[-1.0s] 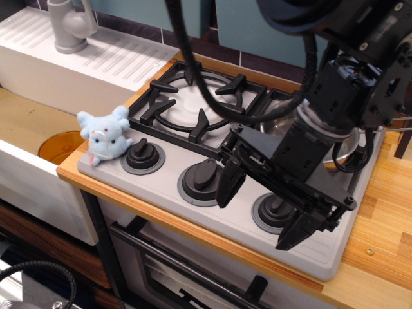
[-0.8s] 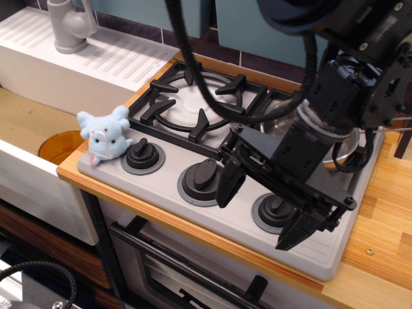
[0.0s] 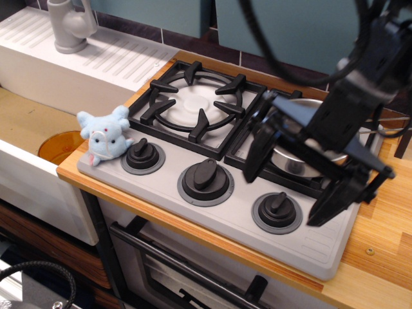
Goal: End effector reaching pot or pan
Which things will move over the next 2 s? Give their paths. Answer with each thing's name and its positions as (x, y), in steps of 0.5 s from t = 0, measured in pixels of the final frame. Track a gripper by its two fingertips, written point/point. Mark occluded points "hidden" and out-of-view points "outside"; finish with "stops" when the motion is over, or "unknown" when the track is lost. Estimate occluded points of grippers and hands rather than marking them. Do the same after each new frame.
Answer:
black robot gripper: (249, 180)/(312, 225) (300, 127)/(367, 165) (295, 97)/(353, 127) (275, 92)/(323, 123) (242, 94)/(284, 124)

